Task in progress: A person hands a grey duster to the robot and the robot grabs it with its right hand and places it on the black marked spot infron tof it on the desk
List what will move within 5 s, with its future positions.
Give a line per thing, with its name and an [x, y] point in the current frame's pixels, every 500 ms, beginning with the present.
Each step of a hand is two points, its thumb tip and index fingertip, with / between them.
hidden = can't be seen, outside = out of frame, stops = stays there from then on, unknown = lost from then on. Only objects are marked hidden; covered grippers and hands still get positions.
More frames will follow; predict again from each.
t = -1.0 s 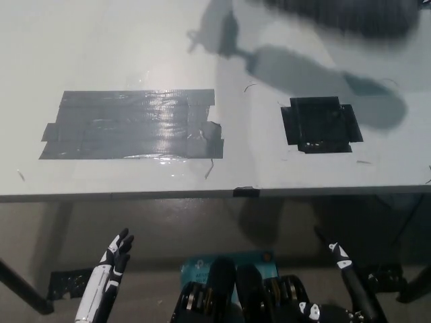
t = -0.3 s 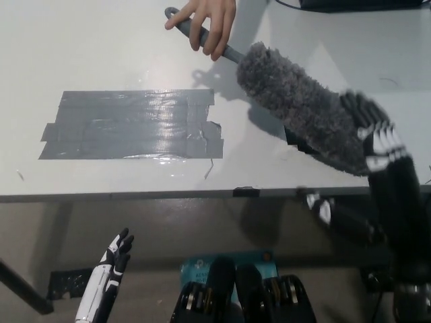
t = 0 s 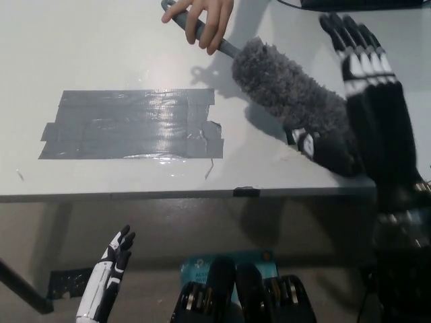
grey duster: [288, 99] [291, 85] [290, 91] [301, 85] [317, 71] [336, 55] [349, 64] [355, 128] [358, 131] [357, 136] [357, 136]
left robot hand: [127, 252]/[133, 233] [129, 248]/[135, 230] [130, 245]/[136, 227] [132, 243]/[138, 225] [136, 240]/[142, 222] [138, 239]/[145, 220] [140, 236]/[146, 217] [141, 236]/[147, 218] [150, 243]/[147, 222] [159, 245]/[148, 222] [160, 244]/[148, 221]
right robot hand: [286, 126]/[322, 18] [251, 99]/[261, 6] [236, 104]/[244, 24] [252, 86]/[265, 16] [280, 75]/[287, 23] [301, 64]/[300, 4] [320, 81]/[305, 19] [328, 142]/[309, 86] [329, 141]/[315, 89] [317, 133]/[319, 72] [327, 63]/[354, 22]
human hand: [187, 9]/[163, 20] [181, 1]/[156, 5] [191, 5]/[183, 24] [197, 4]/[191, 23] [205, 5]/[199, 26] outside outside outside outside outside outside

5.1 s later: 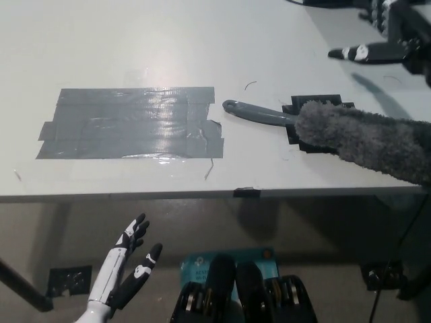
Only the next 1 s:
left robot hand: [160, 244]/[148, 221] [158, 241]/[149, 220] [149, 237]/[149, 218]
right robot hand: [329, 54]/[359, 15] [332, 117]/[358, 27] [309, 241]/[342, 161]

